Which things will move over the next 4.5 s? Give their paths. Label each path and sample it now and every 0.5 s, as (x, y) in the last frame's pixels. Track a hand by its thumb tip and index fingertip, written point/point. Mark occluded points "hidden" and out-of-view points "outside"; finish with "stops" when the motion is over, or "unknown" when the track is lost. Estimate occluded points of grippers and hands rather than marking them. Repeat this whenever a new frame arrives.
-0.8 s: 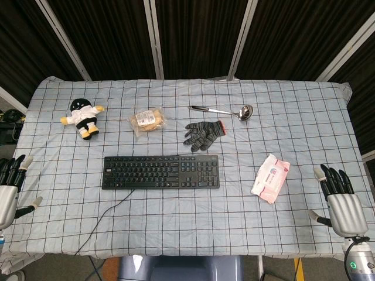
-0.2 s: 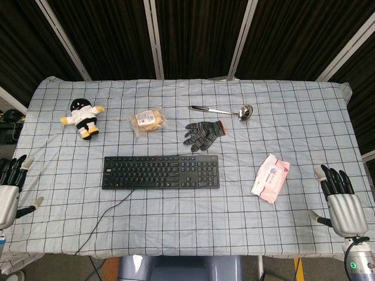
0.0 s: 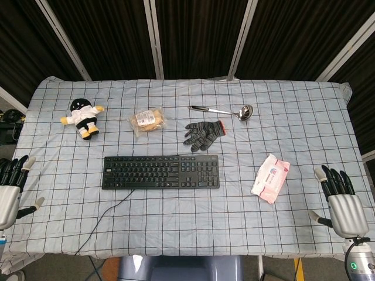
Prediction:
left hand: (43, 198)/(34, 157) (44, 191)/(43, 157) (77, 179)/(88, 155) (108, 178)/(118, 158) (131, 177)/(141, 160) (137, 179)/(146, 163) (139, 180)/(149, 164) (139, 181)/(149, 164) (138, 178)/(148, 160) (116, 184)/(124, 155)

